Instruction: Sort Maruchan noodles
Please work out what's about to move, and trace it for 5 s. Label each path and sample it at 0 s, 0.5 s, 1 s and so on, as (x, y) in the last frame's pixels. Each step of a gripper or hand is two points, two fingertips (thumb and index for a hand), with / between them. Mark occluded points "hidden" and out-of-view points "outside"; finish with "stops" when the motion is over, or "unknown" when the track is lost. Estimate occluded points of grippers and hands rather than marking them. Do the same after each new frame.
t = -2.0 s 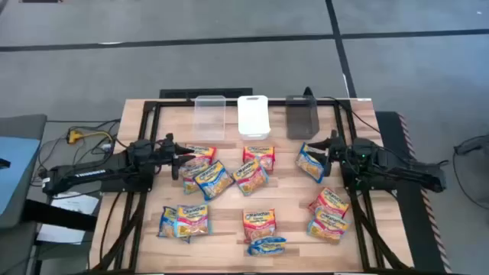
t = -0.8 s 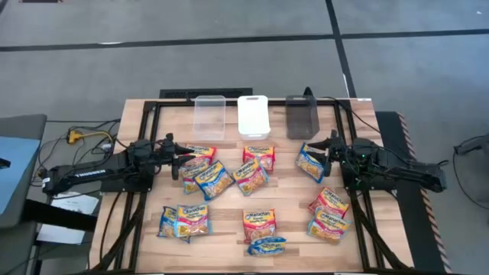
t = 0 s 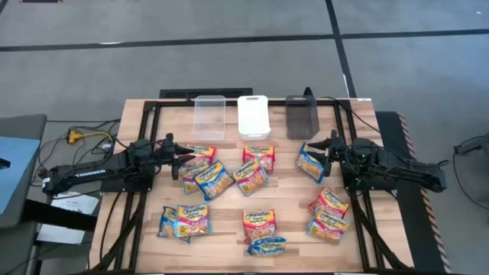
robot's left gripper: (195, 152)/(196, 156) (195, 152)/(196, 156) (195, 152)/(196, 156) (195, 153)/(196, 156) (195, 152)/(196, 154) (194, 150)/(196, 153) (191, 139)/(194, 142) (187, 127)/(190, 132) (186, 136)/(188, 142) (202, 137)/(205, 144) (197, 151)/(201, 158)

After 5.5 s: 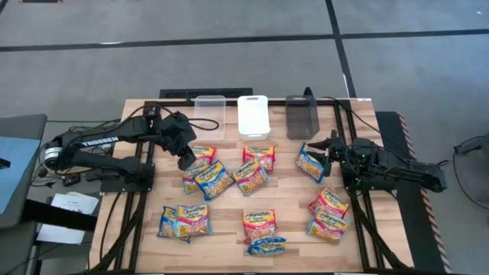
pink and light blue noodle packet: (196, 176) (196, 176) (196, 176) (195, 176) (195, 176) (195, 175) (196, 174) (199, 171) (203, 166) (207, 162) (208, 125)
robot's left gripper: (193, 152)/(197, 159) (192, 158)/(196, 164) (192, 163)/(196, 170) (196, 165)/(199, 172) (195, 167)/(198, 173) (197, 169)/(197, 169) (198, 170)/(198, 170) (202, 167)/(202, 167) (201, 163)/(201, 163) (206, 154)/(206, 154) (205, 121)/(205, 121)

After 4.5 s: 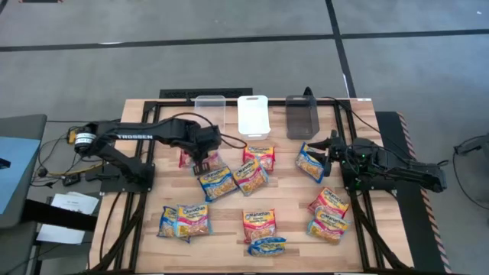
pink and light blue noodle packet: (207, 162) (208, 125) (206, 100) (203, 90) (208, 96) (209, 100) (211, 101) (212, 101) (213, 100) stops
hand on the left: outside outside outside (161, 270)/(157, 262) (170, 262)/(170, 253) (176, 257)/(178, 247) stops
robot's left gripper: (206, 154)/(206, 154) (205, 121)/(205, 121) (203, 95)/(203, 95) (201, 84)/(201, 84) (208, 91)/(208, 91) (209, 94)/(209, 94) (211, 97)/(211, 97) (213, 100)/(213, 100) (212, 100)/(212, 101) (214, 99)/(214, 99) (213, 96)/(214, 100)

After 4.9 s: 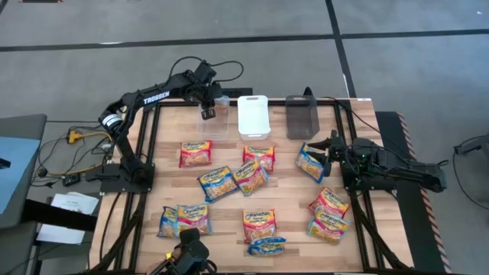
robot's left gripper: (214, 100)/(214, 103) (214, 93)/(215, 96) (216, 89)/(217, 93) (230, 96)/(231, 100) (237, 97)/(238, 101) (238, 104)/(239, 108) (228, 117)/(230, 121) (219, 122)/(222, 127) (212, 130)/(215, 135) (221, 145)/(224, 149) (209, 143)/(211, 146)
robot's right gripper: (306, 152)/(308, 145) (306, 152)/(308, 145) (306, 152)/(308, 145) (306, 152)/(308, 145) (306, 151)/(308, 144) (307, 147)/(307, 143) (315, 138)/(314, 133) (319, 135)/(321, 127) (319, 145)/(325, 139) (320, 153)/(327, 146) (318, 160)/(326, 154)

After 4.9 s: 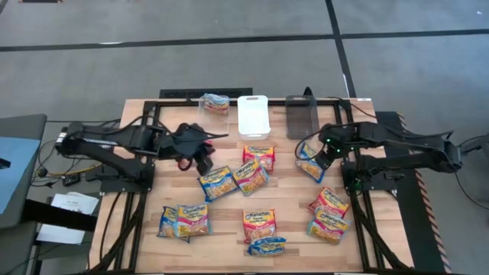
blue noodle packet: (312, 163) (312, 163) (312, 163) (312, 167) (310, 170) (302, 161) (299, 137) (300, 115) (300, 107) stops
robot's left gripper: (212, 145)/(215, 149) (200, 130)/(203, 133) (198, 124)/(201, 128) (199, 128)/(202, 131) (199, 128)/(202, 131) (200, 127)/(202, 131) (200, 118)/(203, 121) (199, 104)/(202, 107) (196, 98)/(200, 101) stops
robot's right gripper: (319, 159)/(326, 152) (314, 158)/(323, 153) (312, 162)/(321, 156) (315, 169)/(319, 166) (313, 168)/(313, 168) (305, 161)/(305, 161) (304, 132)/(304, 132) (311, 100)/(311, 100) (309, 92)/(309, 91) (304, 98)/(304, 98) (305, 97)/(305, 97)

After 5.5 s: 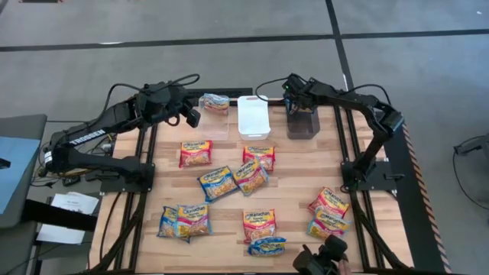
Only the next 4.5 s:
robot's left gripper: (195, 95)/(198, 98) (195, 95)/(198, 98) (194, 95)/(198, 98) (188, 88)/(195, 93) (201, 99)/(205, 105) (209, 120)/(211, 128) (192, 132)/(194, 140) (188, 140)/(191, 147) (190, 150)/(194, 156) (194, 151)/(198, 157)
robot's right gripper: (301, 100)/(303, 97) (300, 103)/(305, 97) (299, 100)/(305, 92) (295, 96)/(302, 88) (297, 93)/(304, 84) (293, 94)/(302, 84) (287, 104)/(295, 94) (285, 108)/(294, 98) stops

